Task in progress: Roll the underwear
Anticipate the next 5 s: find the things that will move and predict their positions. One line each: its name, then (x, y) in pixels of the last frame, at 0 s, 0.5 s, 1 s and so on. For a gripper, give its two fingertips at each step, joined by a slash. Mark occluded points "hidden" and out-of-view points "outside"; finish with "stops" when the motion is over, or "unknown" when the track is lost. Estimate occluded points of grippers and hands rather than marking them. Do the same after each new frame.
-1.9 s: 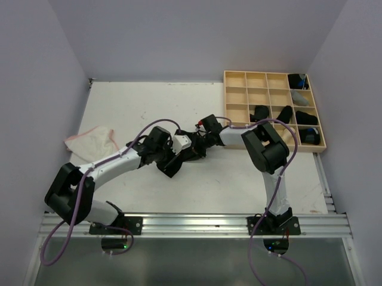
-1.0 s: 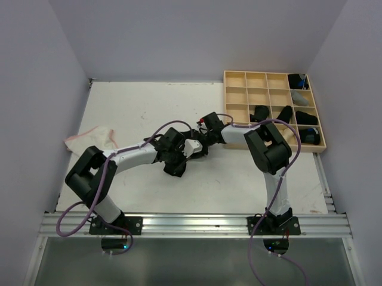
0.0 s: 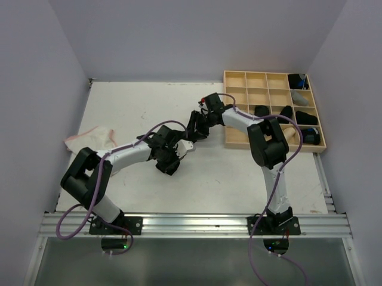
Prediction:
robot's right gripper: (183, 136)/(190, 140) (182, 137)/(186, 140) (183, 137)/(184, 138) (186, 133)/(186, 134) (187, 140)/(188, 140) (183, 133)/(185, 134) (180, 127)/(184, 130) (181, 128)/(185, 131) (183, 135)/(189, 139) stops

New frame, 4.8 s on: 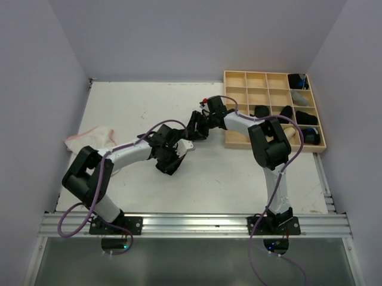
robot's left gripper: (172, 168)/(172, 168) (172, 169)/(172, 169) (172, 168)/(172, 168) (172, 168)/(172, 168) (172, 168)/(172, 168) (172, 168)/(172, 168) (172, 168)/(172, 168) (172, 168)/(172, 168) (172, 168)/(172, 168) (172, 170)/(172, 170) (171, 171)/(173, 176)
robot's right gripper: (182, 135)/(189, 139) (181, 135)/(187, 139) (181, 132)/(183, 134) (181, 131)/(183, 133) (181, 132)/(183, 133) (181, 133)/(184, 135) (183, 136)/(183, 136) (185, 131)/(185, 131) (192, 139)/(192, 139) (190, 137)/(190, 137) (189, 135)/(194, 136)

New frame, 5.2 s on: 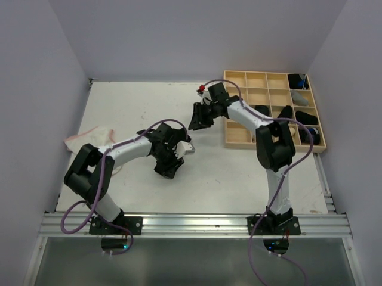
robot's left gripper: (171, 170)/(173, 177) (170, 170)/(174, 177) (172, 161)/(177, 174) (167, 150)/(170, 153) (173, 165)/(175, 165) (177, 164)/(178, 163) (175, 151)/(178, 152) (177, 154)/(181, 153) (168, 135)/(174, 144) (170, 158)/(171, 173) (172, 166)/(170, 179)
robot's right gripper: (189, 129)/(193, 129) (172, 139)/(174, 140) (169, 139)/(171, 140) (168, 142)/(170, 142) (169, 144)/(171, 145) (169, 144)/(172, 144) (168, 136)/(172, 137) (167, 140)/(171, 141) (172, 130)/(175, 129) (177, 161)/(180, 162) (178, 162)/(180, 163)

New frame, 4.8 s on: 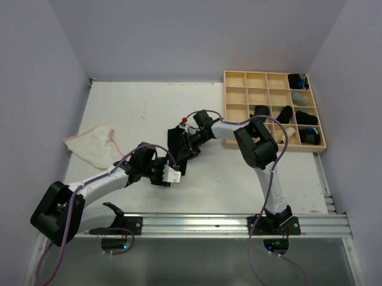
black underwear: (177, 151) (177, 152) (178, 160) (178, 159) (177, 159) (177, 158) (172, 158) (169, 156) (169, 153) stops
robot's left gripper: (171, 165)/(169, 179) (174, 169)/(173, 171) (175, 178)/(175, 179) (177, 172)/(177, 172) (177, 172)/(177, 172) (176, 172)/(176, 172) (170, 166)/(171, 168) (148, 140)/(151, 145) (160, 168)/(160, 177) (164, 164)/(164, 174) (167, 158)/(167, 168)
robot's right gripper: (177, 162)/(180, 162) (177, 161)/(180, 162) (195, 139)/(202, 135) (199, 168)/(200, 155) (182, 178)/(181, 160) (180, 179)/(179, 171) (175, 177)/(174, 176) (172, 170)/(172, 169) (170, 169)/(170, 169) stops

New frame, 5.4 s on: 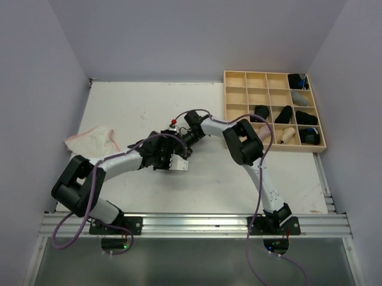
black underwear: (171, 151) (172, 153) (174, 155) (172, 161) (171, 164) (171, 163) (172, 164) (176, 162) (177, 161) (179, 158) (181, 158)
robot's left gripper: (169, 164)/(169, 164) (173, 168)/(172, 168) (176, 167)/(176, 168) (175, 174)/(175, 174) (174, 177)/(174, 177) (172, 174)/(173, 176) (150, 130)/(153, 137) (168, 173)/(168, 184) (174, 169)/(172, 179) (178, 172)/(178, 173) (181, 169)/(181, 170)
robot's right gripper: (171, 162)/(174, 163) (194, 135)/(200, 134) (202, 146)/(205, 140) (185, 170)/(183, 158) (181, 180)/(177, 169) (178, 177)/(178, 176) (179, 175)/(179, 174) (181, 175)/(182, 175) (180, 175)/(180, 175) (186, 169)/(188, 170) (202, 144)/(205, 141)

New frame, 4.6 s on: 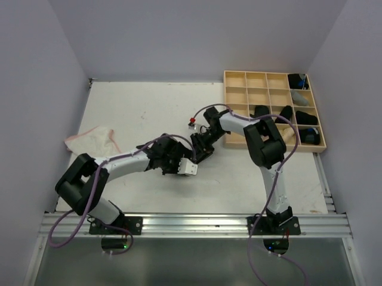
black underwear: (180, 157) (181, 158) (178, 168) (176, 172) (175, 174) (175, 174) (174, 174) (175, 172) (176, 168) (177, 165) (178, 165)
robot's left gripper: (179, 171)/(179, 171) (181, 168)/(181, 169) (179, 176)/(179, 176) (178, 179)/(178, 179) (177, 179)/(177, 180) (152, 129)/(157, 139) (139, 132)/(149, 151) (167, 167)/(167, 183) (173, 174)/(172, 179) (177, 173)/(177, 174) (177, 171)/(177, 171)
robot's right gripper: (192, 162)/(196, 163) (200, 145)/(203, 141) (185, 173)/(184, 160) (185, 182)/(182, 171) (182, 181)/(182, 179) (188, 183)/(188, 181) (180, 182)/(181, 182) (179, 179)/(180, 180) (178, 178)/(179, 179) (182, 173)/(186, 175) (199, 155)/(207, 155)

